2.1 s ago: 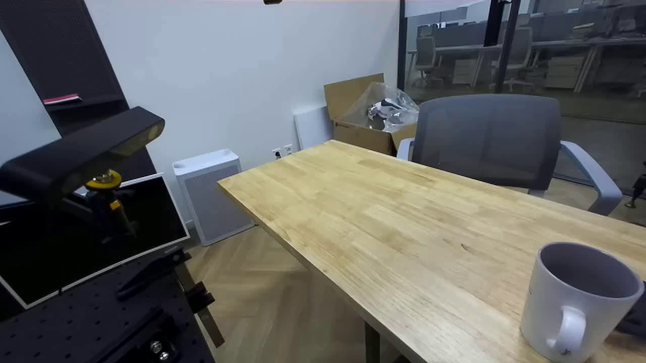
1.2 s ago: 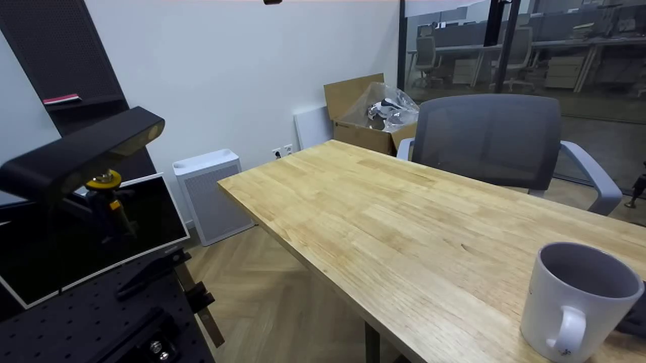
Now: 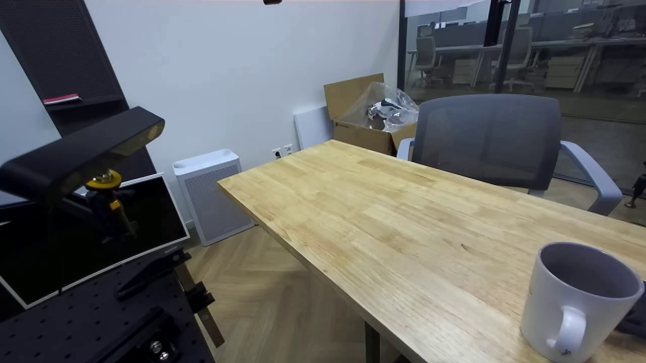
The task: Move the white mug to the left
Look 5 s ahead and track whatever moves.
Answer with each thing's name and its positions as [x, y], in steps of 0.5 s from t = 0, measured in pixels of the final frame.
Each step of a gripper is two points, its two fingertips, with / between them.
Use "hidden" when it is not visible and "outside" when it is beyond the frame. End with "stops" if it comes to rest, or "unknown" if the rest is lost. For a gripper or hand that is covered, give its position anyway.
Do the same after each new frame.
gripper: outside outside outside outside outside outside/[558, 3] outside/[561, 3] outside/[561, 9] outside/[583, 43] outside/[579, 86] outside/[573, 139]

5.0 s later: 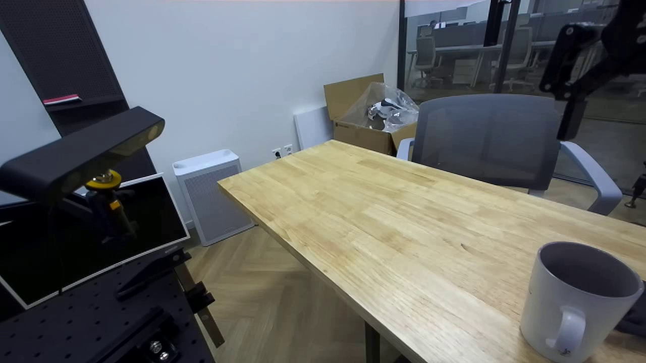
gripper: outside/[573, 139] outside/[543, 155] [632, 211]/[530, 178] [628, 251]/[530, 209] [622, 253]/[528, 213] [601, 246]/[515, 210] [588, 260]/[507, 223] [594, 273]/[511, 233] [598, 287]/[515, 244] [600, 295]/[517, 251] [604, 302]/[519, 256]

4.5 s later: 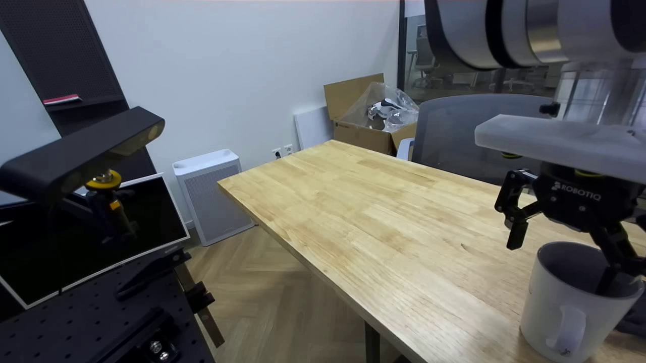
white mug: [579, 302] [579, 302] [588, 309] [600, 317] [606, 313] [625, 229] [614, 191] [588, 174] [559, 165] [531, 169] [511, 177]
gripper: [601, 296]/[517, 251] [604, 302]/[520, 256] [590, 302]/[536, 271] [568, 290]/[557, 284] [573, 284]/[564, 279] [606, 196]/[595, 193] [615, 146]/[604, 144] [564, 144]/[555, 142] [525, 140]/[517, 139] [502, 148]/[495, 146] [486, 160]/[480, 159]

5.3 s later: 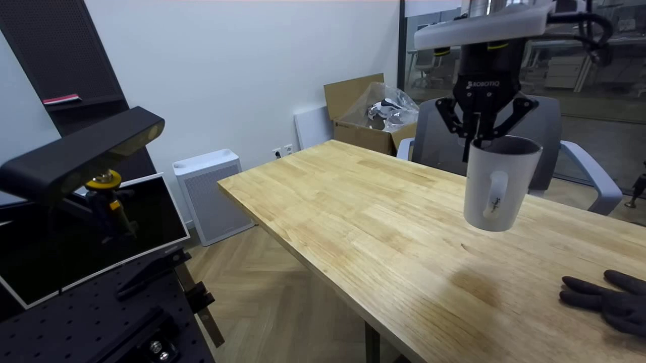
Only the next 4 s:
white mug: [501, 181] [481, 180] [471, 184] [468, 196] [473, 207] [477, 218] [483, 226] stops
gripper: [475, 164]/[469, 163] [457, 163]/[451, 162] [448, 169]/[443, 168] [445, 181]/[440, 180] [450, 192]/[445, 191] [455, 202]/[450, 201] [460, 209]/[455, 208] [477, 212]/[458, 207] [509, 197]/[461, 188]

